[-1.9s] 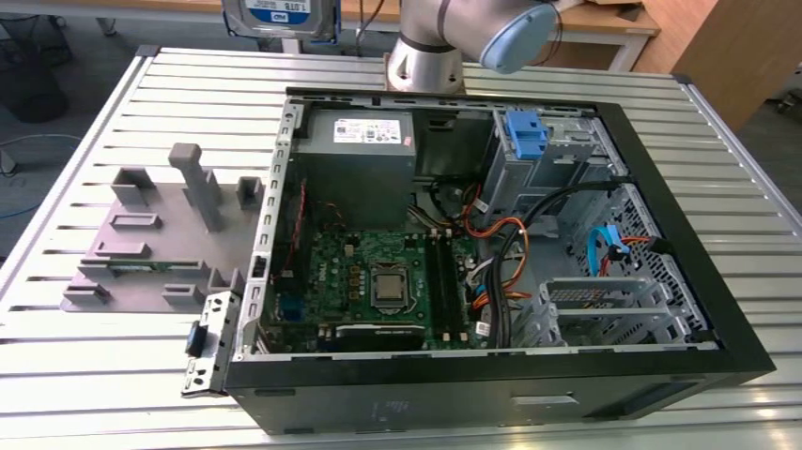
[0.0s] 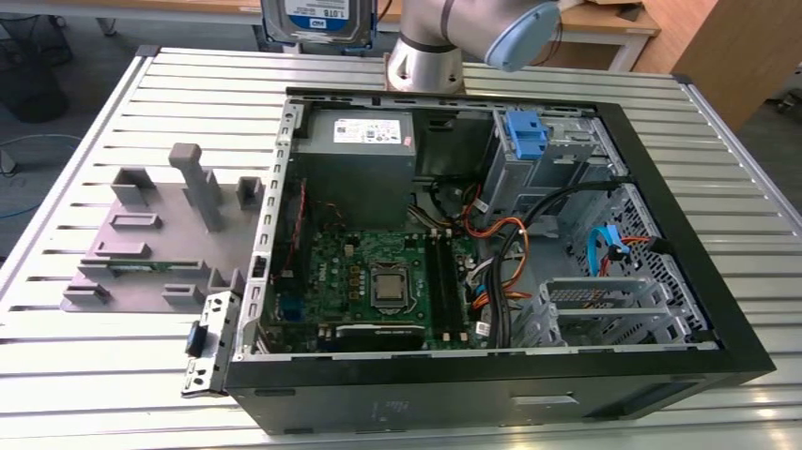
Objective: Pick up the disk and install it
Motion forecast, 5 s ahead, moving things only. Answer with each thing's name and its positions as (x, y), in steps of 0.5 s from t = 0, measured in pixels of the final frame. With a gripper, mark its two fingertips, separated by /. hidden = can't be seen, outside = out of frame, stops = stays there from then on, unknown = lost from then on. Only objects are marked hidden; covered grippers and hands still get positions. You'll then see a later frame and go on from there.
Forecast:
hard disk in blue caddy: (317, 4) (317, 4) (317, 4) (317, 4) (317, 4) (317, 4) (330, 5) (341, 5) (348, 5) stops

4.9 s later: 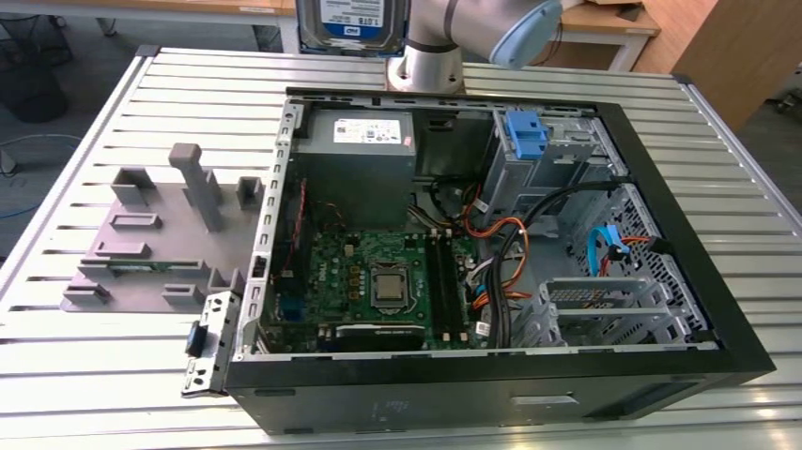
hard disk in blue caddy: (351, 5) (351, 5) (351, 5) (351, 5) (353, 5) (355, 6) (358, 6) (364, 6) (370, 6) stops

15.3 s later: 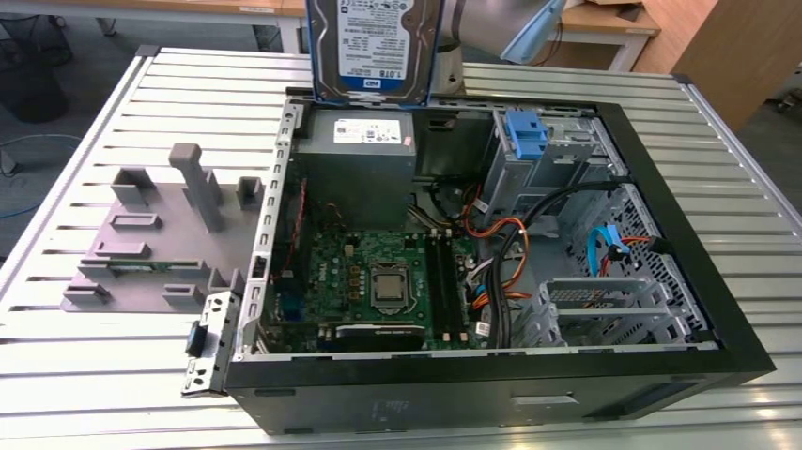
hard disk in blue caddy: (373, 20) (393, 21) (412, 23) (431, 24) (448, 26) (462, 28) (474, 31) (478, 39) (482, 48) (486, 58) (490, 70)
gripper: outside outside outside outside outside outside outside outside outside/(496, 8) (495, 3)/(500, 21) (498, 15)/(504, 34)

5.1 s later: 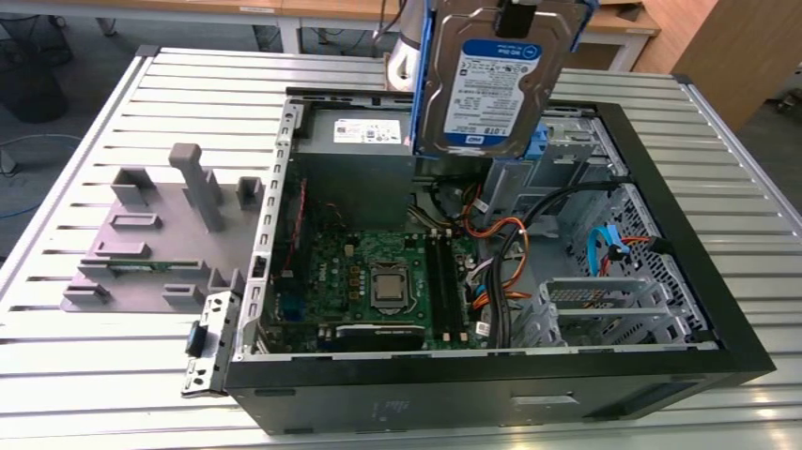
hard disk in blue caddy: (491, 72) (494, 79) (497, 86) (500, 92) (503, 102) (507, 114) (510, 126) (513, 136) (515, 143) (517, 150) (519, 157)
gripper: (499, 18)/(504, 37) (502, 29)/(508, 49) (504, 38)/(510, 58) (505, 40)/(511, 61) (507, 48)/(513, 69) (511, 61)/(517, 84) (514, 74)/(521, 99) (517, 84)/(524, 110) (521, 98)/(529, 124) stops

